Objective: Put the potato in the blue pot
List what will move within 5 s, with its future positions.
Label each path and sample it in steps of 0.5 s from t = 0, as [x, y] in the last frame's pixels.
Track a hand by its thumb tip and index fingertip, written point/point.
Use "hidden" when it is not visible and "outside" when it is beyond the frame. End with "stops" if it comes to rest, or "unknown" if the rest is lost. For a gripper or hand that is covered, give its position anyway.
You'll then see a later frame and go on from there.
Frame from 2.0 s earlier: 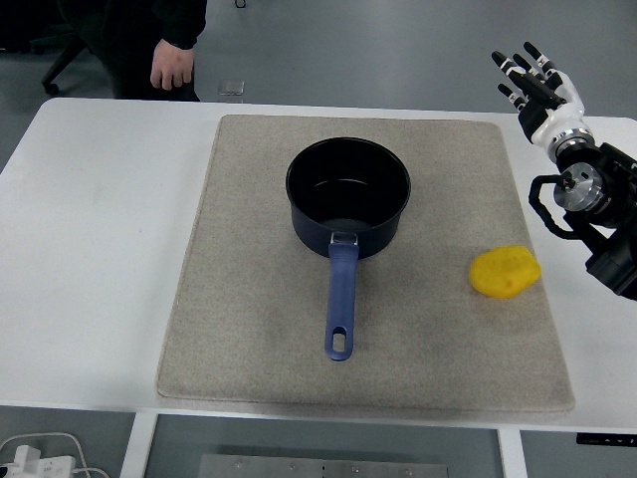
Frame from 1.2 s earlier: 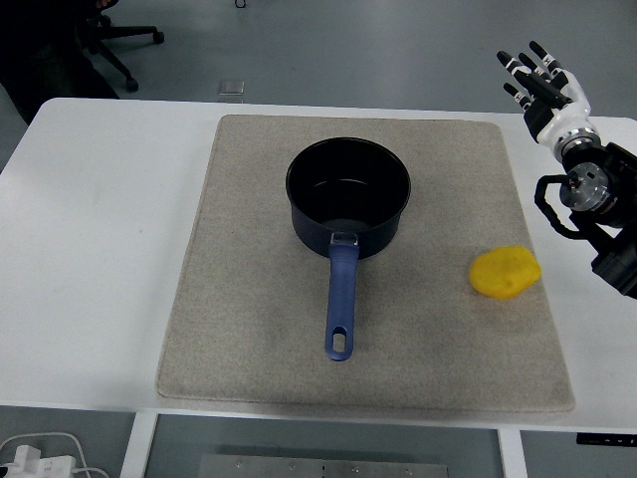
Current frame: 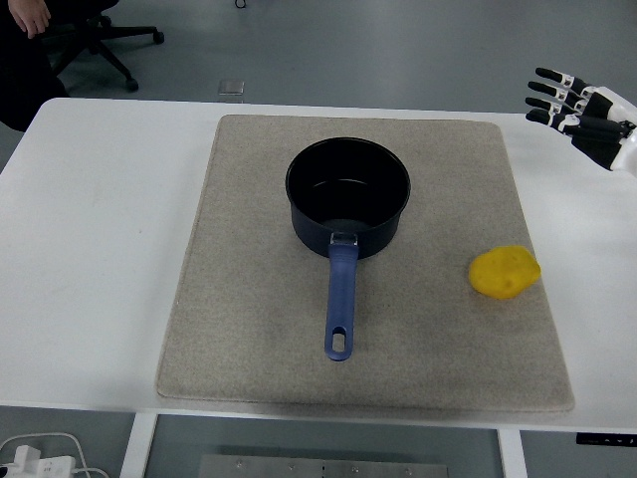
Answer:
yellow potato: [505, 272] [505, 272] [505, 272] [505, 272] [505, 272] [505, 272] [505, 272] [504, 273] [505, 271] [506, 236] [477, 180]
black and white robot hand: [527, 116]/[536, 71] [548, 172]/[540, 116] [546, 240]/[520, 173] [533, 273]/[503, 201] [530, 290]/[498, 218] [523, 302]/[493, 233] [513, 303]/[483, 239] [503, 298]/[477, 250] [503, 296]/[479, 250] [501, 261]/[480, 213] [472, 205]/[451, 155]

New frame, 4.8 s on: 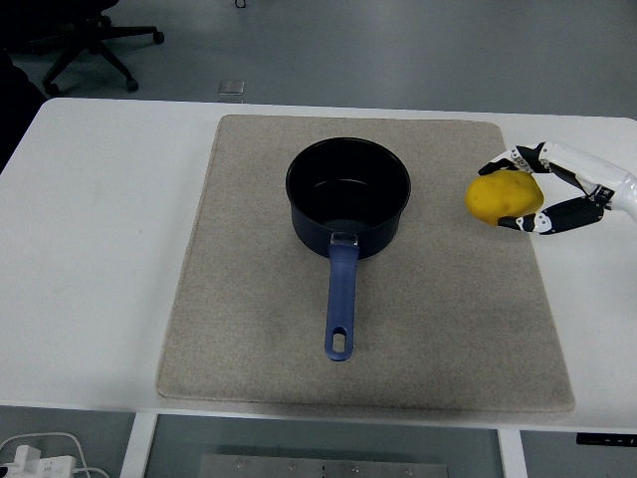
yellow potato: [504, 197] [447, 161] [382, 159] [330, 163] [332, 165] [339, 173] [340, 177] [339, 185] [332, 201] [328, 206] [327, 205]
black and white robot hand: [499, 222]/[479, 172] [442, 187]/[420, 136] [380, 186]/[355, 137] [326, 188]/[304, 140] [326, 188]/[305, 143] [333, 196]/[313, 152] [334, 199]/[315, 156] [335, 198]/[313, 135] [336, 191]/[312, 117] [358, 144]/[344, 69] [438, 81]/[454, 31]

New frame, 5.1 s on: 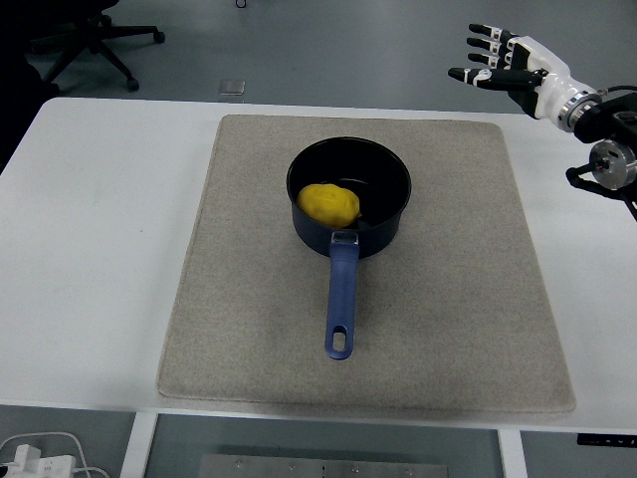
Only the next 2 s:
black and white robot hand: [449, 73]/[470, 27] [476, 86]/[497, 51] [487, 101]/[508, 75] [474, 116]/[493, 91] [479, 103]/[499, 81]

